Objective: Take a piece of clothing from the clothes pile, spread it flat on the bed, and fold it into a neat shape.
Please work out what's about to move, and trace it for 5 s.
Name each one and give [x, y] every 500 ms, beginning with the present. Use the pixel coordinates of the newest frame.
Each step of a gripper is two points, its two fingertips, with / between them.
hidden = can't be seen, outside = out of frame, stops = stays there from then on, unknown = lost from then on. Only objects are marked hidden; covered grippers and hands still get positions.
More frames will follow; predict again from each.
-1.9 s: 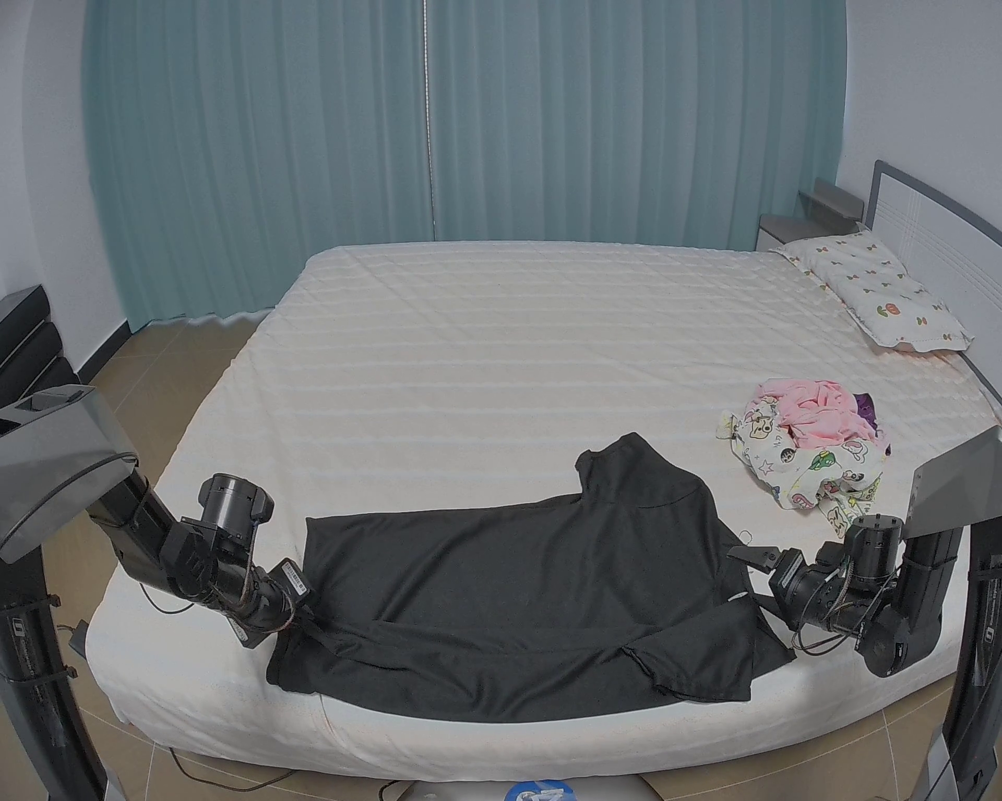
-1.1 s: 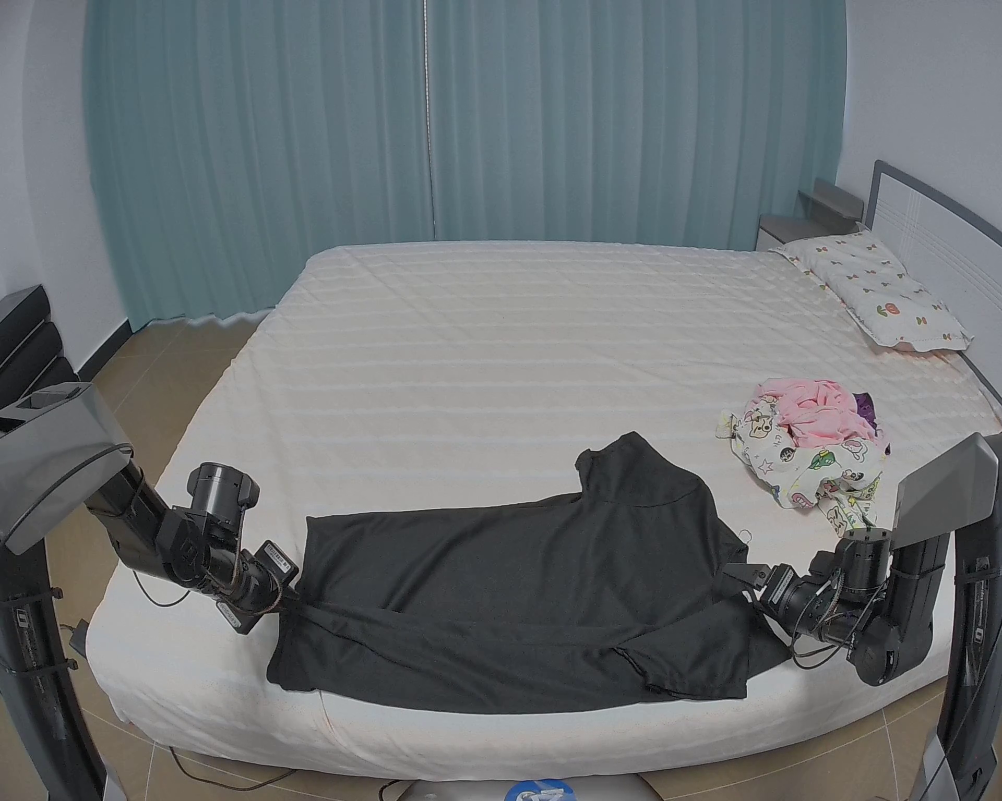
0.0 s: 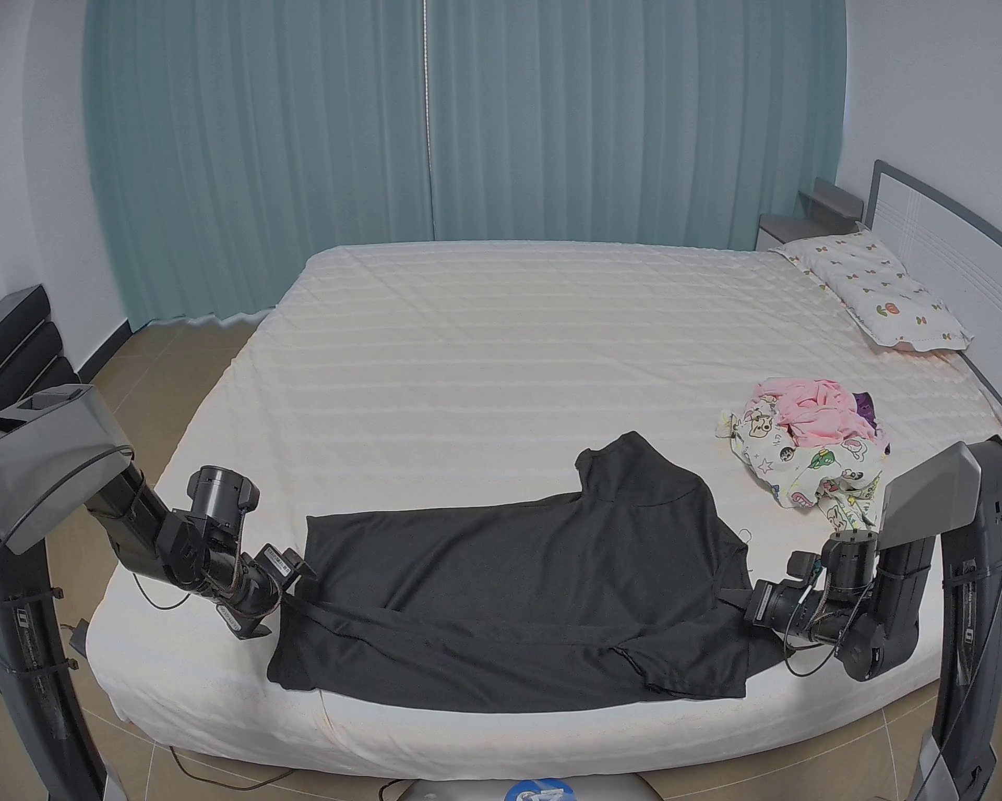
robot's left gripper: [270, 628]/[314, 577] [270, 628]/[314, 577] [269, 641]/[315, 593] [265, 645]/[319, 623] [268, 667]/[323, 654] [291, 679]/[294, 679] [283, 676]/[286, 675] [281, 672]/[284, 671] [275, 671]/[278, 670] [271, 687]/[275, 686] [241, 689]/[298, 679]
robot's right gripper: [727, 588]/[729, 589] [737, 570]/[739, 571] [720, 547]/[751, 567] [728, 557]/[757, 580] [732, 564]/[762, 586] [755, 565]/[785, 588] [759, 612]/[794, 627] [766, 632]/[787, 639] [788, 641]/[790, 641] stops

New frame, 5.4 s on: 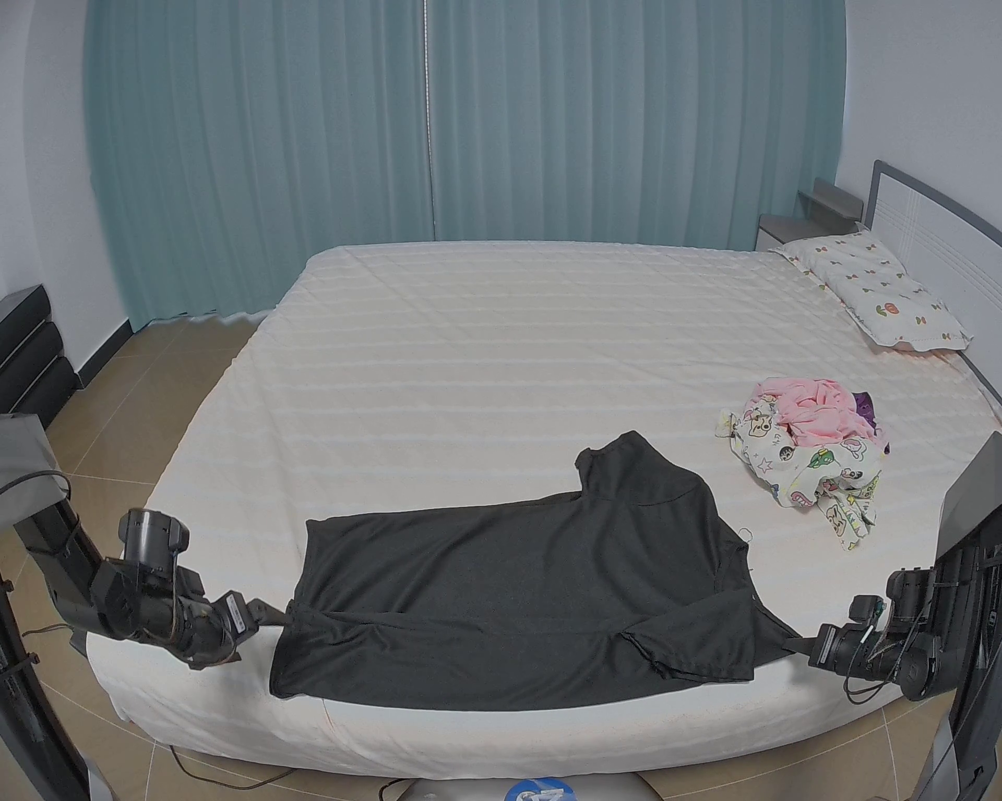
robot's left gripper: [244, 647]/[293, 611] [278, 604]/[328, 564] [297, 609]/[311, 601] [299, 605]/[302, 603] [298, 607]/[301, 605] [298, 608]/[301, 606] [295, 612]/[298, 610] [288, 617]/[291, 615] [264, 631]/[318, 596] [277, 619]/[320, 569] [275, 612]/[317, 561]
robot's right gripper: [788, 641]/[791, 642] [774, 627]/[809, 640] [782, 609]/[816, 623] [757, 569]/[790, 584] [709, 559]/[745, 571] [709, 576]/[736, 582] [728, 562]/[731, 563] [726, 554]/[729, 554] [720, 531]/[752, 558] [722, 585]/[760, 626] [711, 618]/[755, 654]

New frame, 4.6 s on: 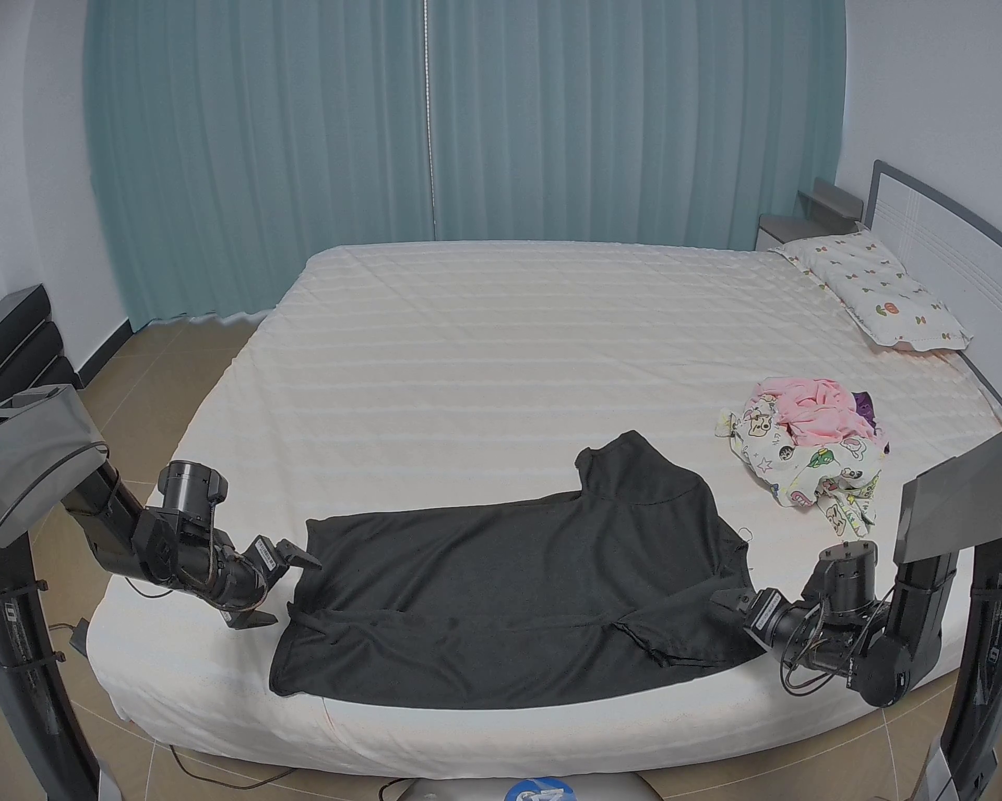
black T-shirt: [540, 591] [540, 591] [540, 591] [540, 591] [540, 591] [540, 591] [538, 606] [536, 625] stops
robot's left gripper: [276, 616]/[319, 565] [275, 611]/[317, 560] [275, 609]/[317, 558] [275, 608]/[316, 556] [275, 607]/[316, 556] [276, 604]/[314, 549] [273, 601]/[312, 546] [272, 600]/[311, 545] [268, 567]/[308, 513] [287, 541]/[334, 508] [296, 559]/[339, 532]
robot's right gripper: [718, 598]/[759, 637] [710, 617]/[754, 653] [736, 644]/[738, 646] [759, 631]/[761, 633] [759, 628]/[769, 634] [737, 573]/[780, 604] [696, 507]/[741, 540] [683, 497]/[722, 534] [688, 510]/[726, 547] [686, 518]/[724, 554] [692, 519]/[729, 555]

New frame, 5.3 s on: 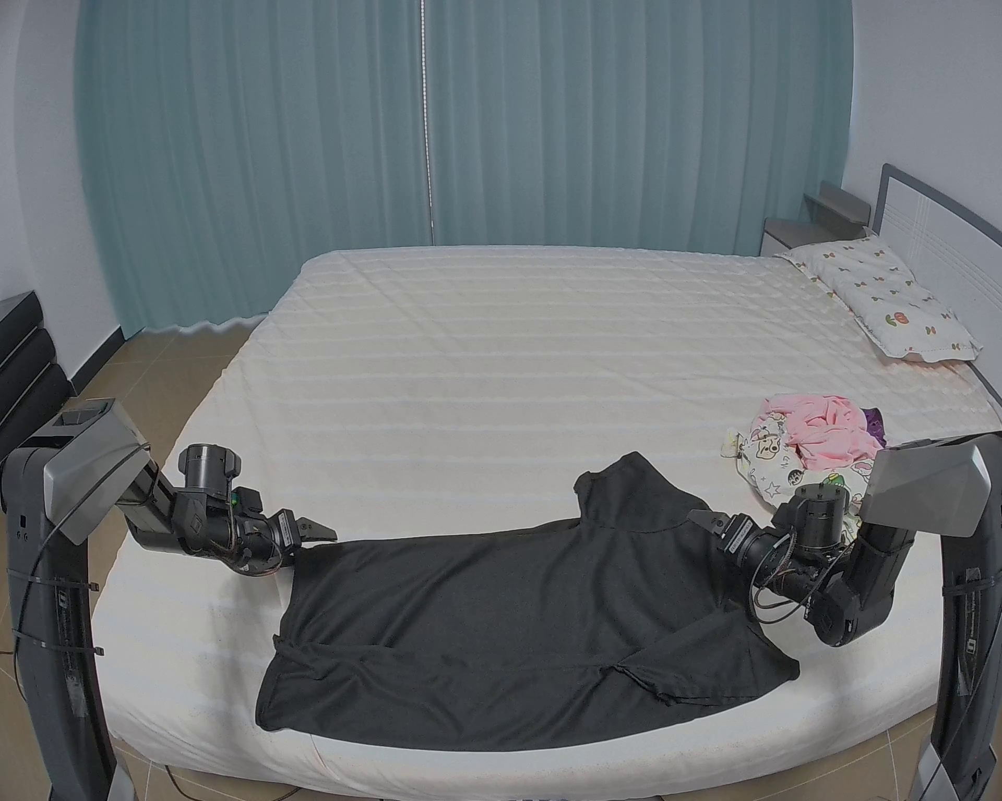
robot's left gripper: [300, 558]/[332, 538] [305, 539]/[308, 537] [298, 531]/[300, 528] [296, 529]/[299, 527] [296, 527]/[298, 525] [284, 515]/[286, 513] [277, 526]/[279, 524] [255, 539]/[257, 536] [249, 529]/[252, 527] [248, 555]/[251, 553] [256, 619]/[259, 618]
robot's right gripper: [692, 512]/[728, 548] [682, 515]/[727, 533] [673, 468]/[719, 485] [664, 481]/[706, 494] [692, 481]/[695, 482] [710, 467]/[712, 468] [716, 478]/[718, 480] [734, 492]/[736, 493] [735, 460]/[737, 461] [754, 497]/[756, 498] [752, 580]/[754, 580]

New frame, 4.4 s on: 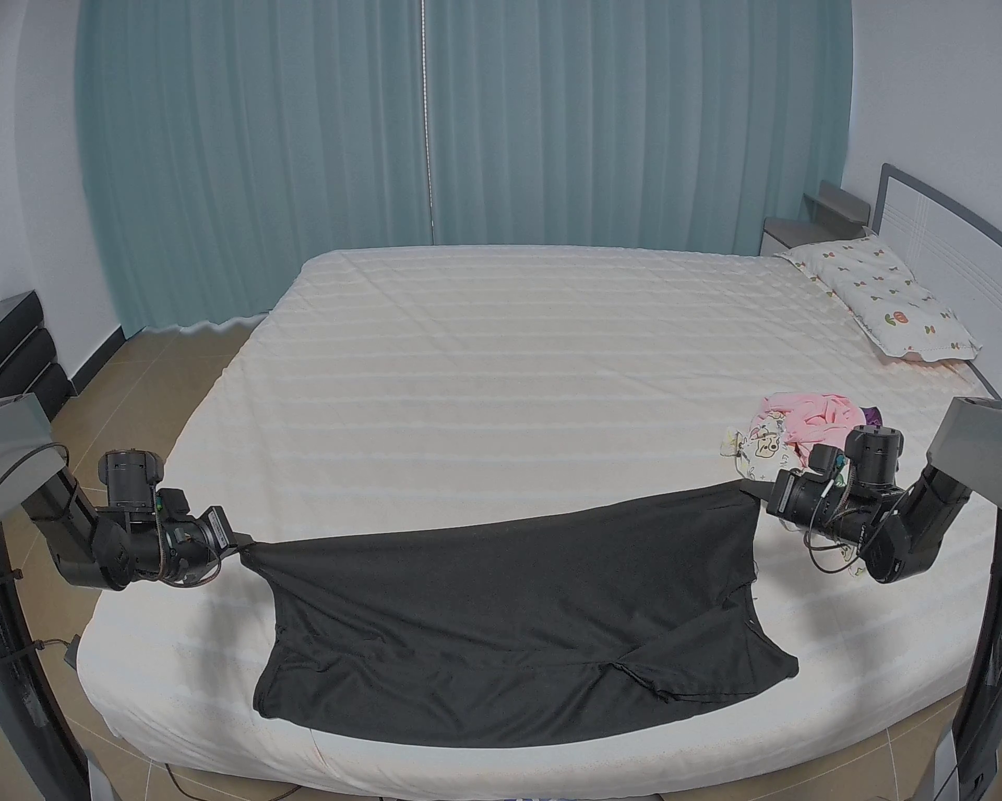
black T-shirt: [528, 621] [526, 636] [524, 650] [523, 659] [523, 659] [523, 659] [523, 659] [523, 652] [524, 637] [524, 621] [524, 611]
robot's left gripper: [248, 545]/[251, 543] [254, 608]/[257, 607] [255, 651]/[270, 647] [230, 649]/[276, 625] [238, 585]/[276, 539] [252, 601]/[292, 556] [248, 612]/[290, 569] [243, 641]/[287, 597] [251, 652]/[292, 601] [253, 662]/[294, 610] [279, 621]/[321, 566]
robot's right gripper: [750, 484]/[752, 485] [752, 568]/[754, 568] [748, 607]/[766, 607] [732, 556]/[766, 568] [692, 567]/[729, 577] [722, 594]/[724, 595] [731, 600]/[746, 603] [737, 561]/[771, 583] [730, 559]/[762, 601] [727, 564]/[757, 605] [727, 568]/[757, 609]

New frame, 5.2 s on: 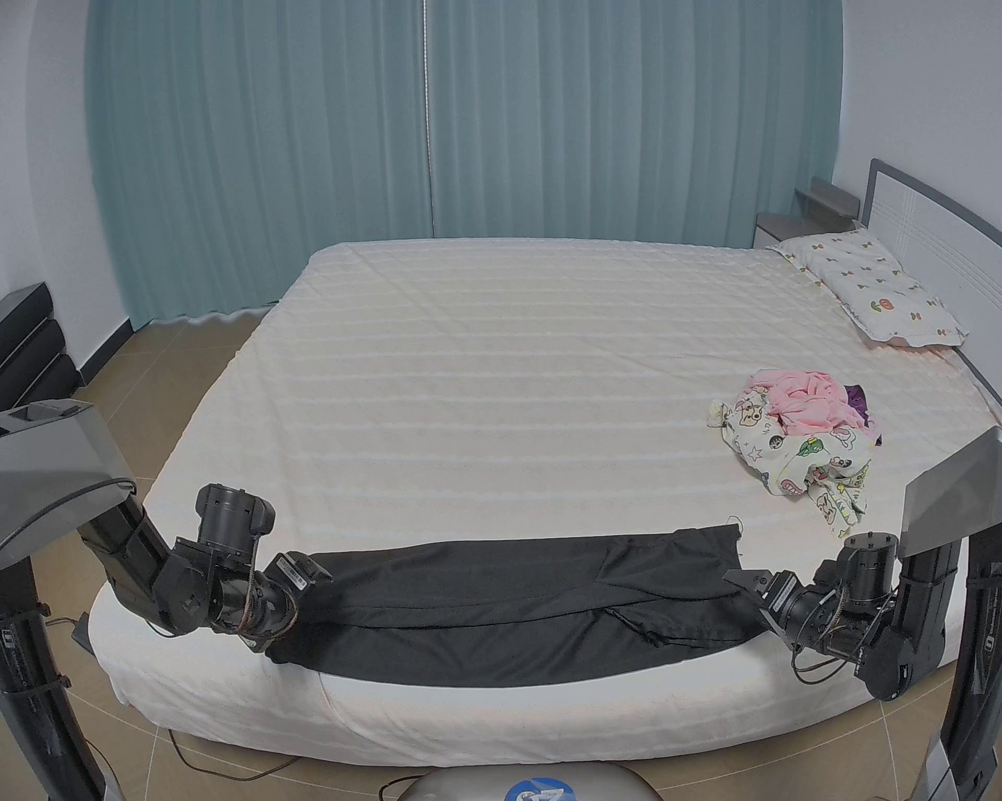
black T-shirt: [524, 607] [524, 607] [524, 609] [524, 612] [524, 630] stops
robot's left gripper: [285, 633]/[330, 580] [295, 630]/[337, 573] [295, 637]/[335, 579] [297, 637]/[338, 578] [301, 657]/[345, 601] [286, 654]/[326, 606] [295, 629]/[298, 626] [293, 603]/[295, 600] [294, 600]/[296, 597] [294, 599]/[296, 595] [292, 577]/[294, 574]
robot's right gripper: [728, 574]/[759, 614] [725, 580]/[757, 619] [725, 578]/[757, 618] [725, 578]/[757, 618] [725, 579]/[757, 619] [725, 579]/[757, 619] [717, 580]/[750, 619] [700, 586]/[732, 632] [679, 588]/[717, 633] [685, 588]/[705, 611] [709, 576]/[711, 578]

